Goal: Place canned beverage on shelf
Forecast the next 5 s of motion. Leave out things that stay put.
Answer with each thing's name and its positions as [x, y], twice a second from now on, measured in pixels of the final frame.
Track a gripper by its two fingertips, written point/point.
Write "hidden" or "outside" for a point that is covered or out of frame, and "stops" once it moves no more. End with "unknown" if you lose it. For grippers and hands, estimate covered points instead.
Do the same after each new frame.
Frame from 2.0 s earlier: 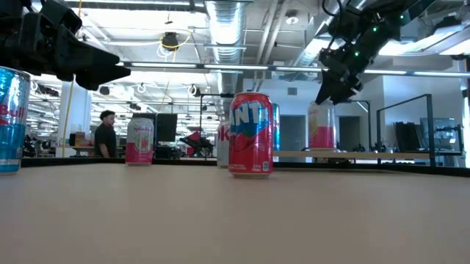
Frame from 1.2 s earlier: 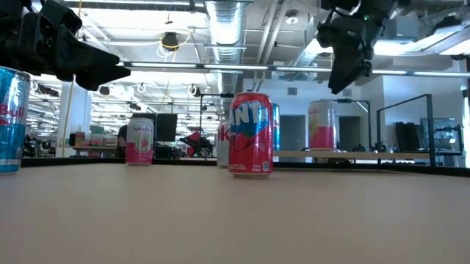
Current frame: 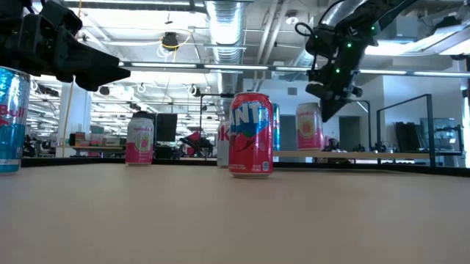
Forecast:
robot's left gripper: [130, 71]/[119, 61] [129, 72]/[118, 62] [129, 72]/[119, 62] [129, 72]/[118, 62] [129, 72]/[118, 62] [129, 72]/[118, 62] [129, 72]/[119, 62] [130, 72]/[119, 62] [129, 72]/[119, 62] [129, 73]/[119, 61] [130, 76]/[127, 57]
robot's right gripper: [322, 120]/[322, 120] [324, 111]/[324, 111] [314, 125]/[314, 125] [315, 124]/[315, 124] [313, 123]/[313, 123] [310, 120]/[310, 120] [308, 119]/[308, 119] [305, 118]/[305, 118] [304, 117]/[304, 117] [307, 84]/[307, 84] [306, 59]/[306, 59]

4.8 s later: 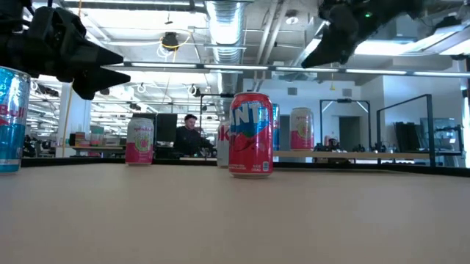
silver Diet Coke can: [230, 144] [230, 144] [230, 144] [230, 144] [230, 144] [230, 144] [230, 144] [231, 144] [232, 144] [233, 144] [222, 122]
robot's left gripper: [130, 76]/[123, 59] [131, 71]/[128, 43] [140, 69]/[141, 45] [187, 71]/[199, 58] [218, 83]/[233, 81] [217, 116]/[232, 114] [231, 111]/[243, 110] [228, 119]/[239, 120] [229, 129]/[241, 130] [232, 127]/[242, 128] [224, 95]/[233, 95]
robot's right gripper: [302, 65]/[302, 65] [322, 39]/[322, 39] [343, 19]/[343, 19] [336, 33]/[336, 33] [334, 30]/[334, 30] [334, 30]/[334, 30] [332, 44]/[332, 44] stops

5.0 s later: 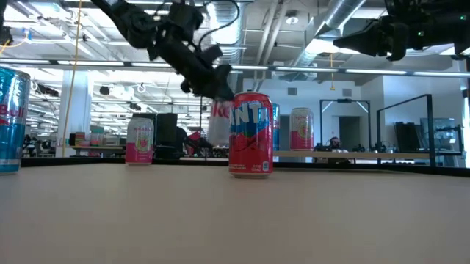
silver Diet Coke can: [222, 122] [233, 81] [247, 45] [290, 59] [322, 83] [320, 109] [314, 123] stops
robot's left gripper: [224, 95]/[233, 95] [228, 45]/[238, 40] [240, 18]/[248, 9] [285, 35]/[293, 21] [322, 59]/[334, 52] [314, 93]/[325, 87] [310, 102]/[322, 97] [313, 101]/[324, 96] [313, 100]/[326, 95] [303, 72]/[316, 61] [245, 55]/[258, 54]
robot's right gripper: [333, 43]/[333, 43] [333, 43]/[333, 43] [333, 43]/[333, 43] [333, 44]/[333, 44] [334, 60]/[334, 60] [342, 57]/[342, 56] [341, 57]/[342, 57] [341, 56]/[341, 56] [341, 57]/[341, 56] [341, 58]/[341, 58] [317, 77]/[317, 77]

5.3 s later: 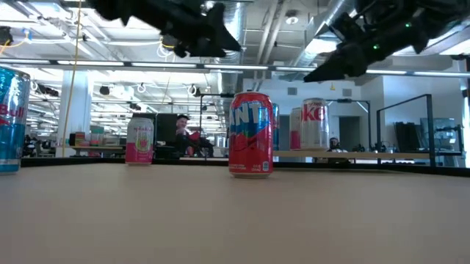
silver Diet Coke can: [314, 125] [314, 125] [321, 127] [322, 127] [322, 127] [325, 128] [333, 128] [336, 129] stops
robot's left gripper: [224, 51]/[237, 45] [218, 41]/[229, 31] [218, 41]/[229, 31] [218, 41]/[229, 31] [218, 41]/[229, 31] [218, 41]/[229, 32] [217, 43]/[229, 34] stops
robot's right gripper: [302, 81]/[302, 81] [296, 100]/[296, 100] [312, 106]/[312, 106] [303, 98]/[304, 97] [305, 102]/[305, 102] [312, 105]/[312, 105] [322, 110]/[323, 110] [321, 111]/[322, 111] [319, 105]/[319, 105] [323, 109]/[323, 108] [332, 114]/[332, 114]

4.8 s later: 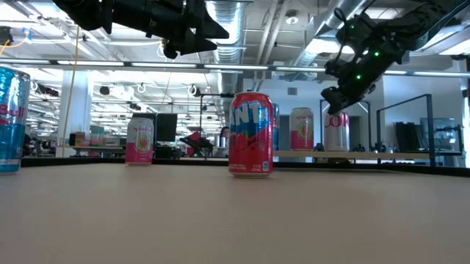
blue Red Bull can: [4, 121] [4, 121] [4, 121] [4, 121] [4, 121] [4, 121] [3, 121] [2, 121] [2, 121] [2, 121] [44, 98]
robot's left gripper: [217, 45]/[229, 36] [217, 45]/[229, 36] [217, 45]/[229, 36] [213, 46]/[224, 37] [164, 18]/outside [72, 50]/[67, 24] [27, 85]/[13, 66] [34, 89]/[15, 74] [16, 87]/outside [12, 86]/outside [38, 84]/[25, 70]
robot's right gripper: [330, 113]/[330, 113] [331, 113]/[332, 113] [331, 114]/[331, 114] [318, 89]/[318, 89] [314, 85]/[314, 84] [315, 87]/[315, 87] stops

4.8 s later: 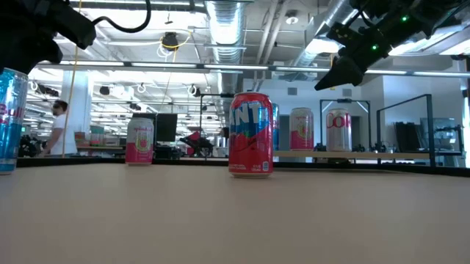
blue Red Bull can: [2, 121] [91, 71] [196, 25] [263, 45] [258, 90] [240, 111] [221, 119] [204, 132] stops
robot's left gripper: [13, 85]/outside [89, 54]/[84, 35] outside [265, 30]/[258, 21] [247, 70]/[245, 62] [232, 94]/[229, 87] [221, 95]/[218, 88] [206, 111]/[201, 104] [206, 112]/[205, 105] [209, 103]/[209, 96] [209, 52]/[211, 38]

